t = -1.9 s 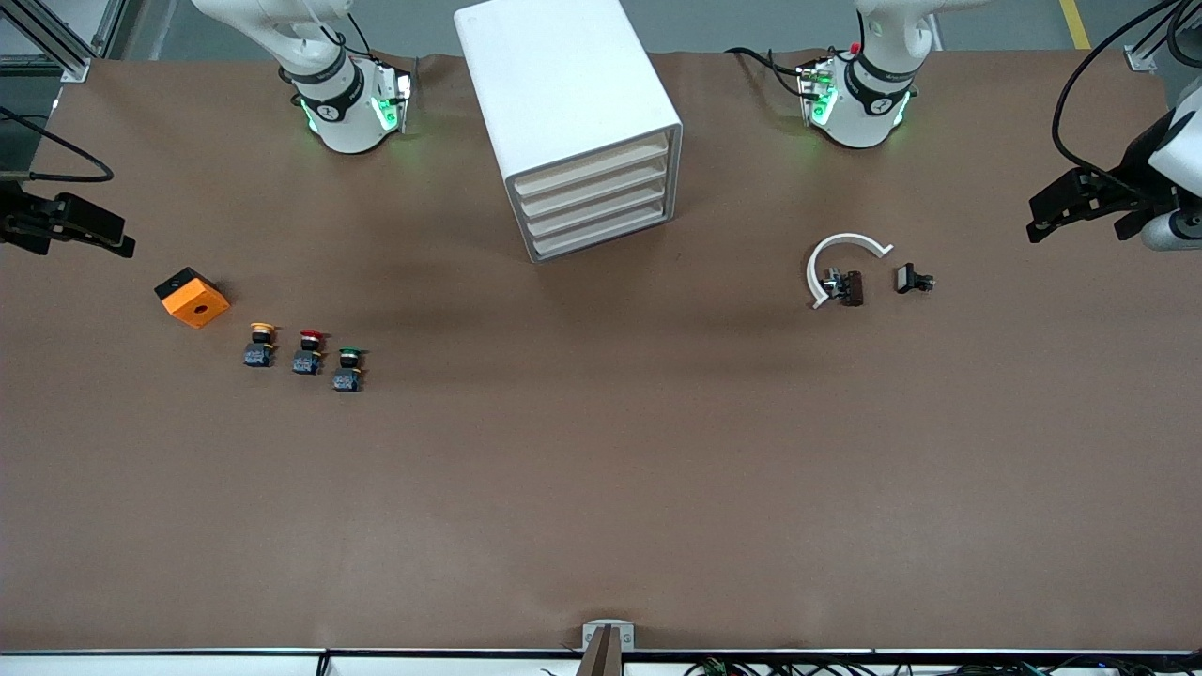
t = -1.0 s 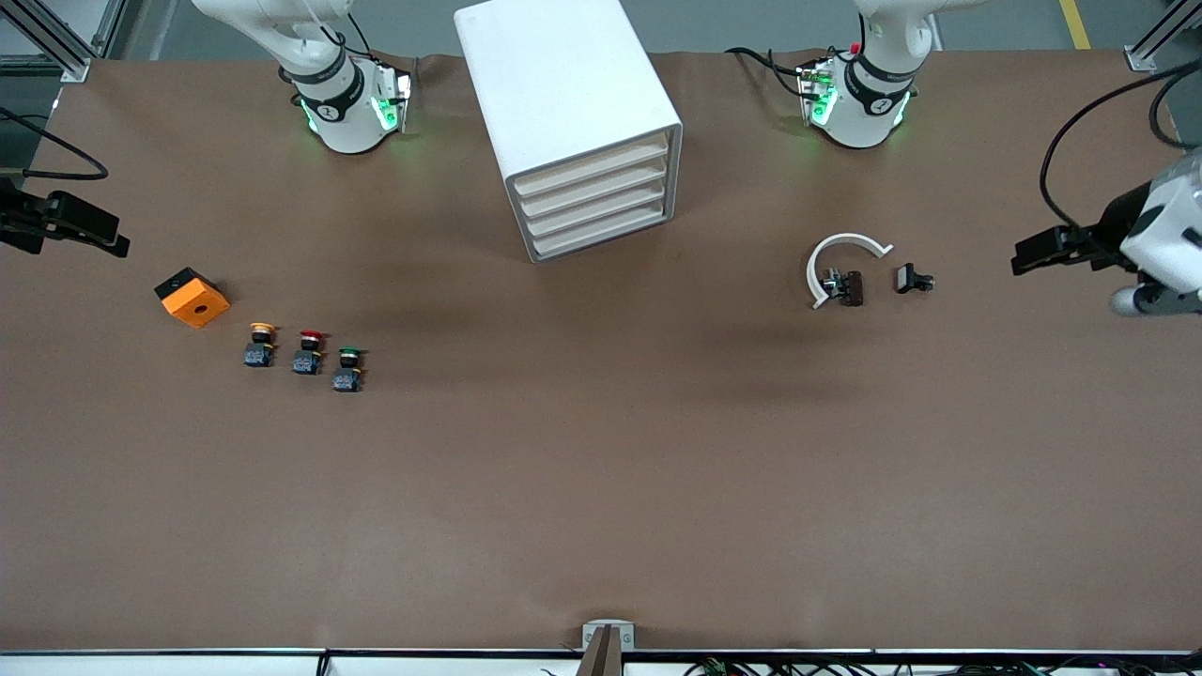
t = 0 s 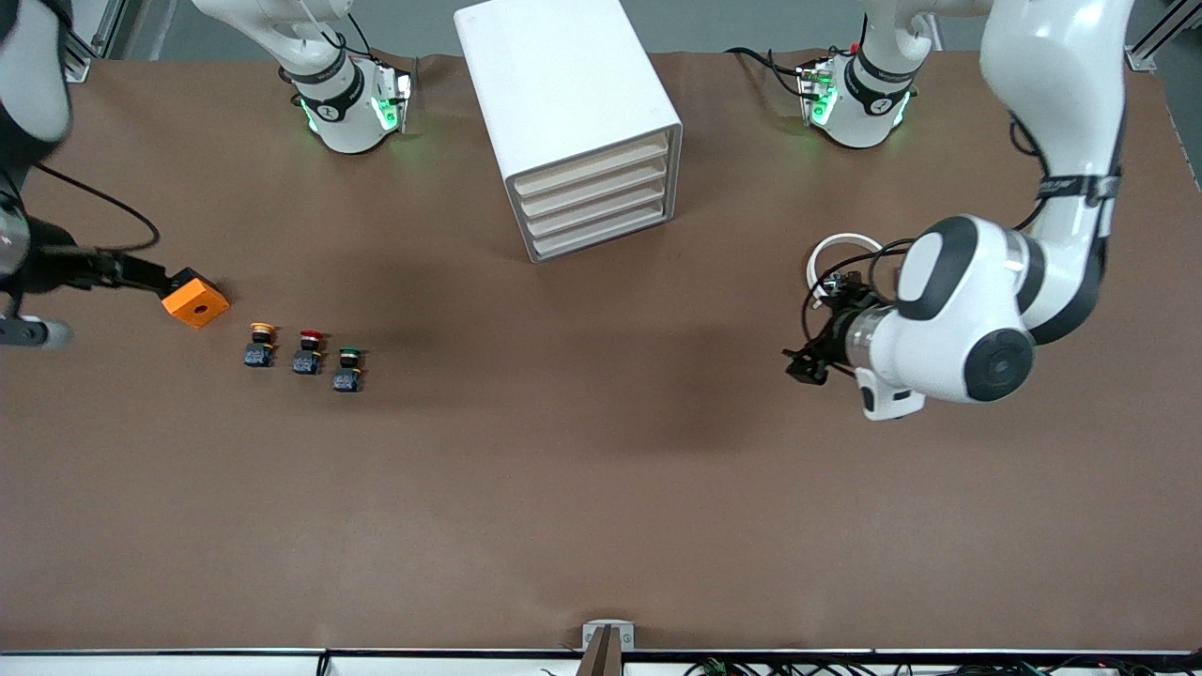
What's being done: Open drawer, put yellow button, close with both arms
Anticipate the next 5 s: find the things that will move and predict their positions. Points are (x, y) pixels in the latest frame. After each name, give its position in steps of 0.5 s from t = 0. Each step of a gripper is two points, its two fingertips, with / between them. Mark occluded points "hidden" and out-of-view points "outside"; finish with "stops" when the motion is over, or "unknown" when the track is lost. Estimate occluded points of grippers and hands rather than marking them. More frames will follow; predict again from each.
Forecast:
yellow push button: (259, 346) (259, 346) (259, 346) (259, 346) (259, 346) (257, 343) (246, 336) (252, 317) (304, 281) (396, 239) (487, 209)
white cabinet drawer: (571, 101) (571, 101) (571, 101) (571, 101) (571, 101) (571, 101) (571, 101) (571, 101) (571, 101) (572, 105) (579, 124)
robot's left gripper: (789, 351)/(821, 302) (719, 353)/(732, 298) (710, 293)/(732, 243) (680, 284)/(701, 239) (642, 254)/(659, 212) (629, 235)/(633, 197) (615, 215)/(614, 187) (599, 193)/(598, 171) (593, 178)/(592, 162) (592, 172)/(592, 166) (605, 195)/(604, 189)
robot's right gripper: (92, 282)/(165, 286) (178, 338)/(232, 344) (227, 358)/(274, 361) (229, 357)/(275, 359) (239, 351)/(276, 352) (249, 346)/(269, 347) (241, 342)/(262, 342) (235, 322)/(259, 325) (287, 279)/(313, 287) (381, 242)/(405, 256) (481, 194)/(501, 212)

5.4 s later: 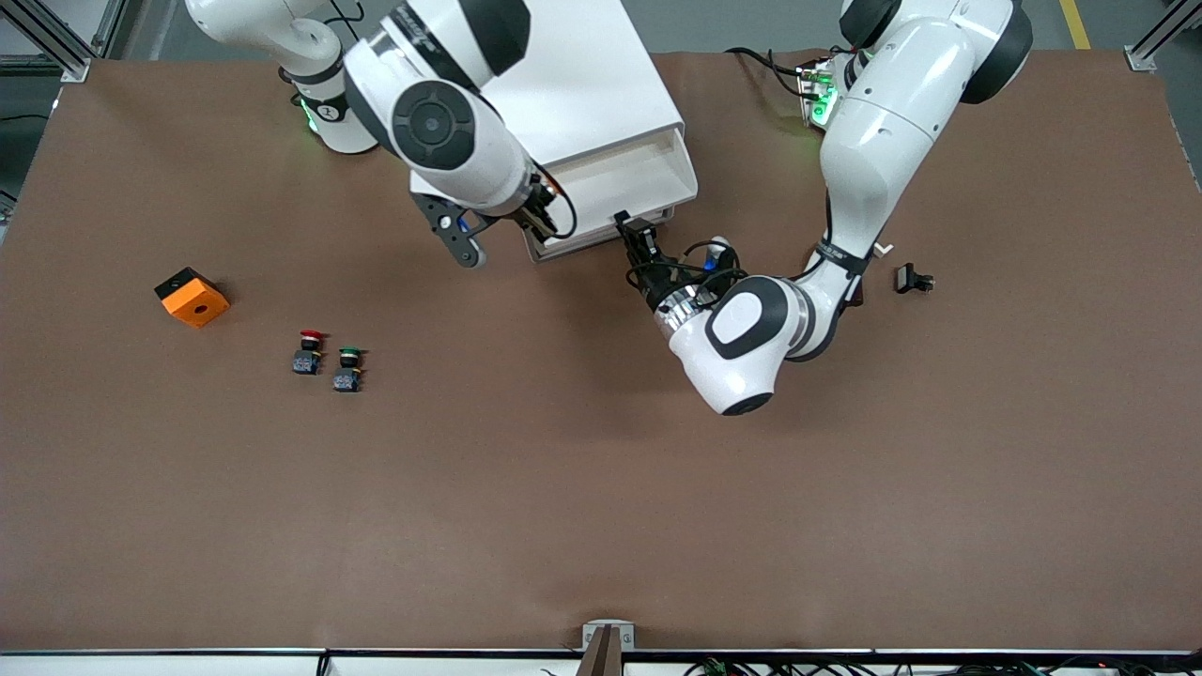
yellow push button: (532, 201) (592, 201) (621, 203) (626, 209) (623, 212) (622, 210) (622, 210) (618, 206) (614, 201) (607, 188) (599, 171)
white cabinet drawer: (592, 152) (598, 173) (601, 180) (601, 180) (601, 180) (601, 180) (601, 180) (598, 174) (593, 167) (587, 152) (579, 133)
robot's left gripper: (618, 218)/(617, 213) (627, 242)/(627, 237) (638, 273)/(637, 247) (667, 310)/(668, 269) (737, 359)/(751, 308) (759, 378)/(785, 326) (714, 371)/(753, 329) (647, 328)/(691, 295) (621, 271)/(667, 243) (603, 246)/(651, 222) (585, 220)/(634, 200)
robot's right gripper: (526, 197)/(542, 218) (593, 199)/(604, 221) (616, 195)/(626, 218) (615, 201)/(627, 228) (615, 185)/(637, 235) (575, 169)/(600, 226) (427, 149)/(479, 193) (258, 196)/(322, 211) (126, 243)/(194, 244) (59, 244)/(136, 246) (52, 248)/(129, 250)

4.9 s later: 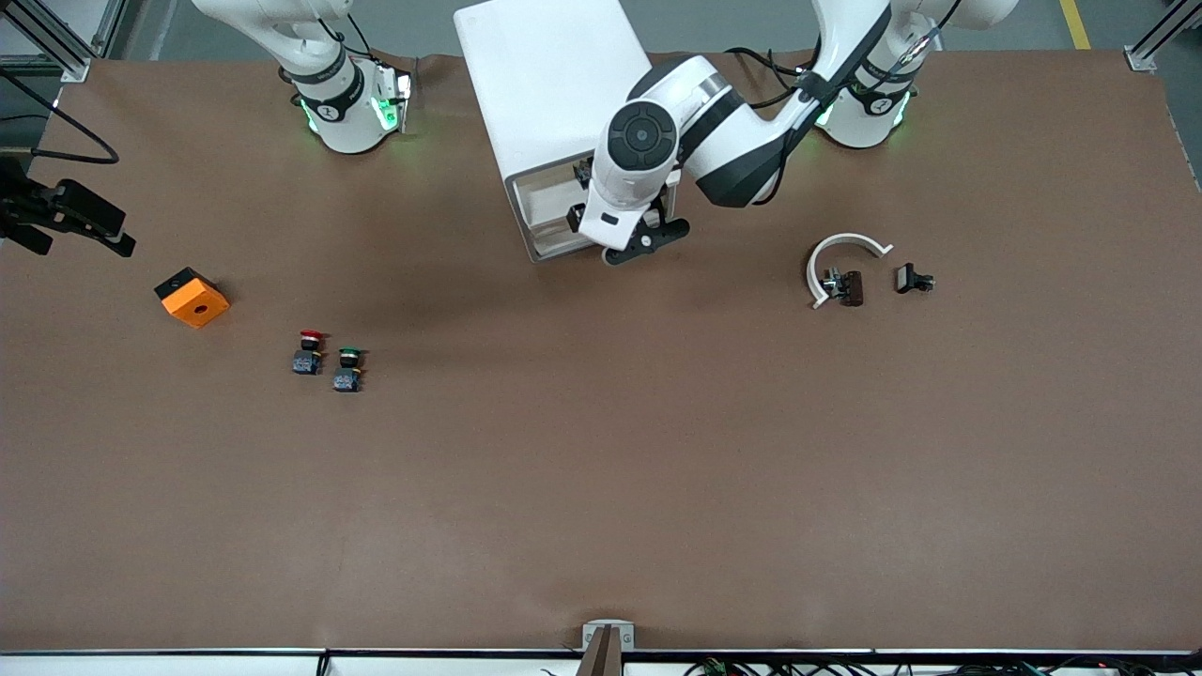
white cabinet drawer: (580, 135) (573, 113) (572, 108) stops
robot's left gripper: (587, 223)/(636, 202) (576, 206)/(625, 188) (569, 200)/(617, 181) (565, 204)/(612, 185) (607, 273)/(655, 248) (761, 375)/(806, 336) (918, 395)/(966, 349) (1004, 373)/(1064, 332) (1058, 307)/(1133, 281) (1059, 237)/(1136, 219) (1041, 229)/(1120, 216)

